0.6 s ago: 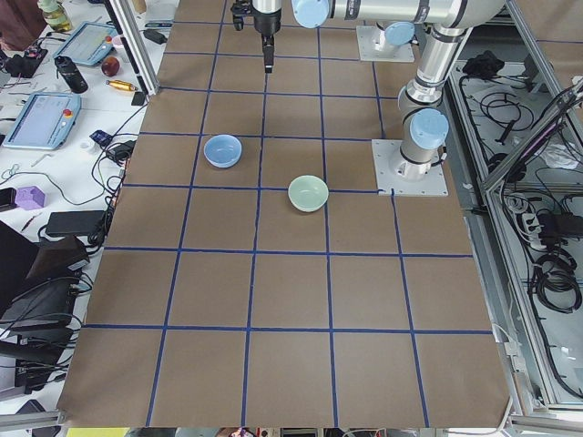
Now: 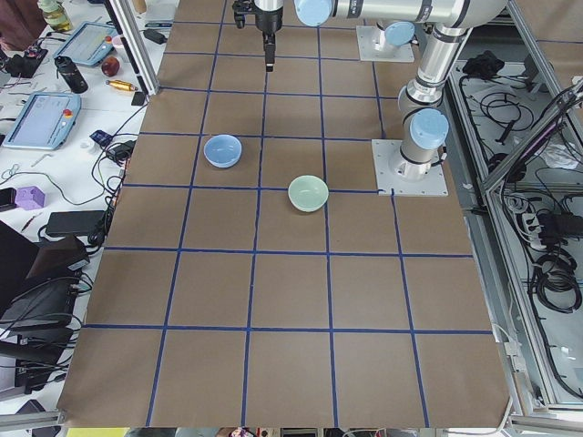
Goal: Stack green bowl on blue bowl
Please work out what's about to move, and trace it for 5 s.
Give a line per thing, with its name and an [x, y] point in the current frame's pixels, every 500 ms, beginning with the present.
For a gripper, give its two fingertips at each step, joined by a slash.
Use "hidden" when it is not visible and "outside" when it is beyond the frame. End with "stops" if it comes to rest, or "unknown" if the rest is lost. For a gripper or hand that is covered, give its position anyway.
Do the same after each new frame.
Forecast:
green bowl: [308, 193] [308, 193] [308, 193] [308, 193] [308, 193] [308, 193] [308, 193] [308, 193] [301, 187] [274, 163] [247, 140]
robot gripper: [270, 71]/[270, 65] [269, 72]/[269, 66] [267, 74]/[267, 68] [273, 99]/[273, 92] [284, 148]/[284, 139] [296, 197]/[296, 186] [302, 211]/[302, 200] [306, 213]/[306, 203] [303, 208]/[303, 199] [274, 182]/[274, 175] [247, 156]/[247, 152]

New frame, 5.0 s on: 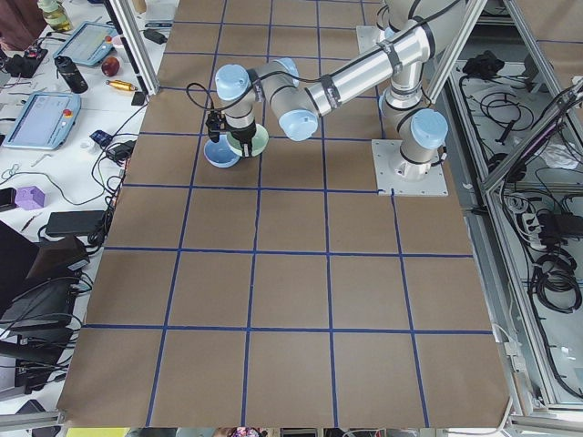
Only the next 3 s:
green bowl: [248, 140] [237, 141] [227, 142] [222, 145] stops
robot gripper: [247, 156]/[247, 152] [236, 157]/[236, 153] [226, 158]/[226, 154] [221, 155]/[221, 150] [222, 149]/[223, 142] [238, 117]/[238, 110] [256, 81]/[256, 74]

